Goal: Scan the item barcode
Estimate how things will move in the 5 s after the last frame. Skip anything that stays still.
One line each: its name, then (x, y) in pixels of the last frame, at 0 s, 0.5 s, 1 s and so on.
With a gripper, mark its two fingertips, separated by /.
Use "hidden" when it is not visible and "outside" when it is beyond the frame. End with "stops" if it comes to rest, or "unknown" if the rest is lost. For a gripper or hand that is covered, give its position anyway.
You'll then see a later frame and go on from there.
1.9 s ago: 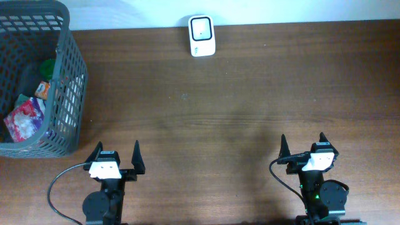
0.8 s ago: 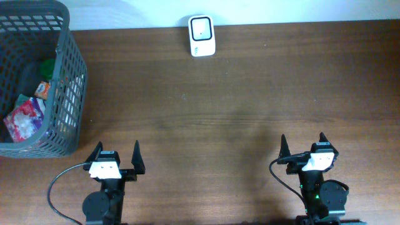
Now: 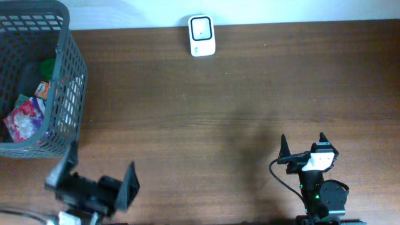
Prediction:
red and purple packet: (26, 119) hidden hidden (26, 119) (26, 119) (26, 116) (41, 42) (193, 31) (219, 65) (240, 93) (239, 93)
robot's left gripper: (77, 139)/(129, 158) (93, 41)/(133, 48) outside (9, 113)/(35, 94) (34, 128)/(53, 116) (42, 124)/(42, 124) outside (212, 38)/(212, 38) (235, 87)/(235, 87) (239, 84)/(244, 104) outside/(182, 9)

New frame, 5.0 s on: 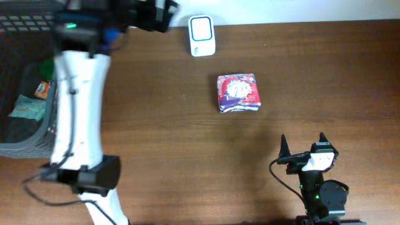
teal wipes pouch: (29, 108) (29, 108) (29, 108) (29, 108) (10, 54) (114, 27) (200, 88) (214, 97) (212, 99) (211, 100) (209, 101)
robot's left gripper: outside/(182, 9) (1, 63)/(31, 43) (19, 121)/(42, 100) (43, 115)/(46, 111) (13, 71)/(16, 68) (108, 27)/(110, 25) (199, 94)/(202, 94) (213, 108)/(217, 109) (193, 66)/(209, 68) (214, 83)/(214, 83) (220, 91)/(220, 91)

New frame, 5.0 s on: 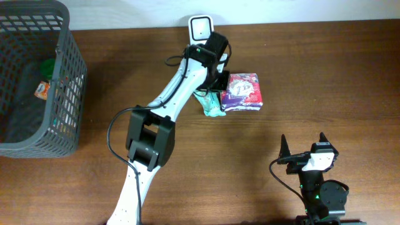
small teal tissue pack: hidden hidden hidden hidden hidden (28, 94) (25, 38) (138, 43) (182, 74) (194, 93) (192, 92)
robot's left gripper: (220, 91)/(220, 91) (117, 11)/(139, 3) (3, 89)/(20, 68) (42, 133)/(56, 120) (48, 136)/(62, 124) (45, 117)/(45, 117) outside (133, 31)/(133, 31) (182, 93)/(182, 93) (187, 99)/(188, 97) (157, 62)/(182, 48)

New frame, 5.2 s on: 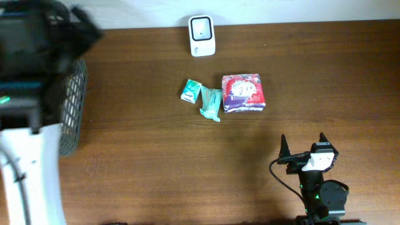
small orange tissue pack: hidden hidden hidden hidden hidden (37, 90) (28, 60) (18, 30) hidden (177, 94) (177, 94)
robot's left gripper: (67, 44)/(98, 17) (18, 89)/(38, 61) (40, 117)/(55, 95) (46, 102)/(57, 84) (53, 105)/(53, 105) (25, 104)/(43, 90) (36, 103)/(46, 98) (10, 68)/(10, 68) (139, 31)/(139, 31) (170, 86)/(170, 86) (171, 99)/(183, 99)

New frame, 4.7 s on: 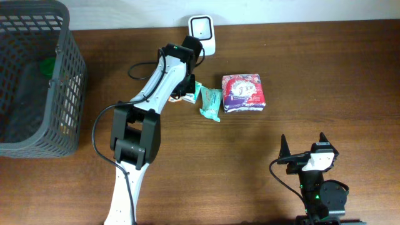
white tube with gold cap: hidden hidden hidden hidden hidden hidden hidden hidden (33, 56) (47, 19) (154, 44)
robot's left gripper: (176, 94)/(176, 94) (148, 66)/(180, 62) (5, 57)/(33, 29) (26, 105)/(52, 92) (48, 117)/(70, 110) (52, 116)/(65, 112) (59, 113)/(78, 108) (62, 118)/(68, 116) (39, 63)/(42, 62) (29, 3)/(29, 2) (158, 49)/(161, 48)

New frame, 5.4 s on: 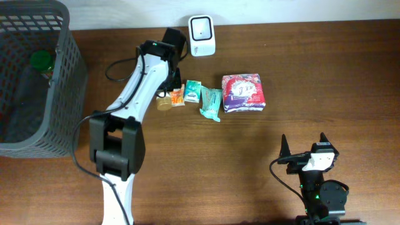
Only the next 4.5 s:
white tube with gold cap: (164, 83) (165, 88) (165, 93) stops
jar with green lid: (44, 64) (44, 64) (44, 64) (44, 64) (44, 64) (44, 64) (40, 66) (33, 55) (44, 17) (134, 47)
robot's left gripper: (160, 89)/(163, 89) (150, 89)/(166, 88) (39, 27)/(62, 5) (7, 64)/(36, 49) (21, 64)/(50, 55) (33, 63)/(59, 56) (40, 64)/(57, 59) (15, 56)/(34, 49) outside (126, 44)/(146, 43)

